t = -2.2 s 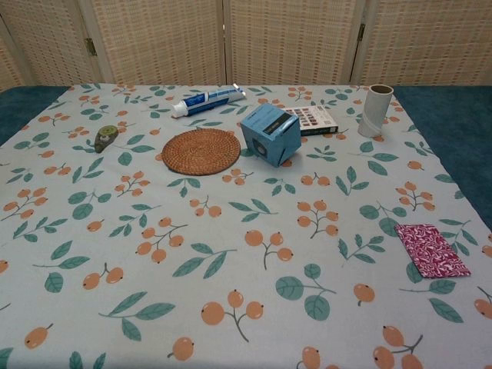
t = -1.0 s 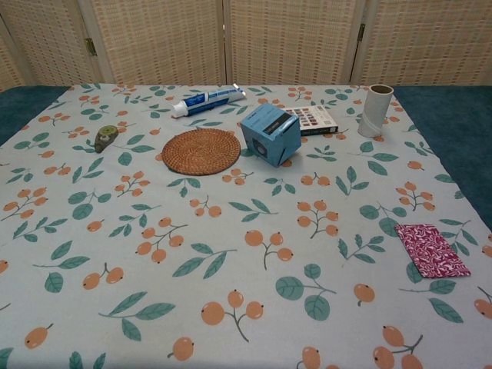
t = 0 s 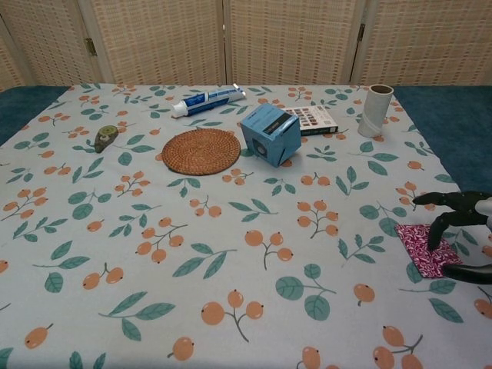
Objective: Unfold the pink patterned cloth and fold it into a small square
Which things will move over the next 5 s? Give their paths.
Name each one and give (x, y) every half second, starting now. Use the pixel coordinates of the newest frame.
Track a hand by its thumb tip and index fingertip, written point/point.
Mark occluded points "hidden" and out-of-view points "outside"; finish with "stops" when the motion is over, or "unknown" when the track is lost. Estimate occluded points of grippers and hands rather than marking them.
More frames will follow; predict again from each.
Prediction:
pink patterned card: (431, 250) (431, 250) (428, 245) (429, 244) (436, 240) (439, 238) (439, 238) (439, 238) (436, 234) (430, 223) (421, 208)
pink patterned card: hidden hidden (431, 249) (432, 248) (435, 246) (436, 245) (437, 244) (437, 244) (437, 244) (435, 241) (434, 239)
black and silver robot hand: (443, 270)/(431, 248) (432, 271)/(425, 251) (431, 240)/(430, 224) (447, 276)/(436, 254) (438, 263)/(445, 254) (447, 227)/(445, 211) (470, 234)/(444, 184) (467, 255)/(430, 187) (449, 257)/(413, 189) (434, 245)/(403, 180) (425, 229)/(399, 170)

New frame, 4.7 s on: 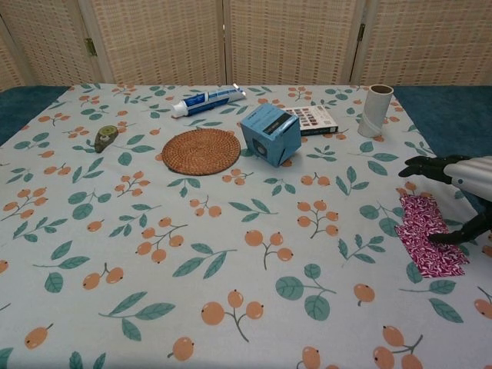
pink patterned card: (427, 217) (417, 202) (416, 198) stops
pink patterned card: (434, 240) (434, 239) (434, 239) (434, 239) (434, 239) (434, 239) (435, 239) (435, 238) (464, 236) stops
black and silver robot hand: (428, 238)/(400, 175) (424, 223)/(399, 166) (420, 215)/(395, 158) (420, 232)/(390, 169) (414, 239)/(384, 174) (419, 239)/(392, 175) (422, 236)/(393, 173) (406, 234)/(382, 172) (438, 238)/(413, 175) (462, 228)/(438, 164) (416, 226)/(396, 167)

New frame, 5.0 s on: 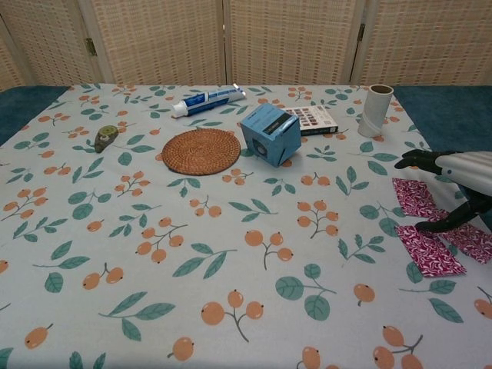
pink patterned card: (464, 236) (475, 237) stops
pink patterned card: (430, 250) (430, 250) (430, 250) (430, 250) (430, 250) (430, 250) (430, 251) (429, 244) (435, 219) (424, 198) (412, 190)
black and silver robot hand: (416, 226)/(396, 167) (434, 223)/(414, 164) (442, 229)/(415, 164) (462, 266)/(422, 193) (451, 279)/(411, 214) (444, 278)/(407, 220) (442, 279)/(409, 223) (444, 269)/(415, 218) (449, 241)/(425, 196) (433, 217)/(418, 179) (417, 208)/(408, 173)

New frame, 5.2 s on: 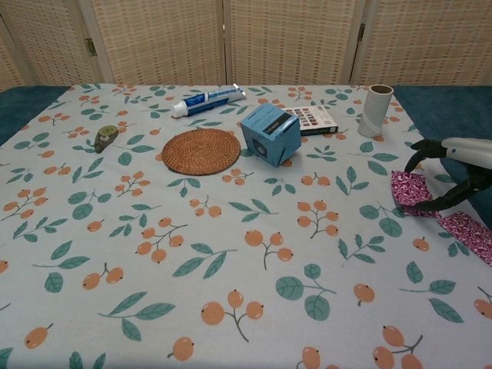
pink patterned card: (475, 238) (475, 238) (475, 238) (475, 238) (475, 238) (475, 236) (477, 237) (476, 238) (476, 239) (480, 236) (482, 213)
black and silver robot hand: (414, 206)/(407, 171) (419, 210)/(408, 170) (421, 213)/(408, 171) (470, 241)/(439, 189) (488, 259)/(449, 204) (490, 262)/(448, 211) (490, 262)/(450, 210) (490, 263)/(449, 210) (490, 264)/(448, 214) (490, 260)/(452, 212) (476, 231)/(449, 191)

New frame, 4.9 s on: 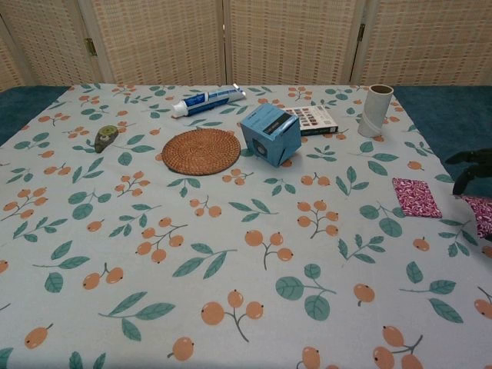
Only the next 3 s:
pink patterned card: (490, 218) (450, 193) (416, 194) (414, 193) (414, 197) stops
black and silver robot hand: (485, 237)/(456, 194) (439, 210)/(424, 175) (411, 212)/(401, 176) (413, 213)/(403, 174) (417, 213)/(405, 172) (467, 176)/(448, 137) outside

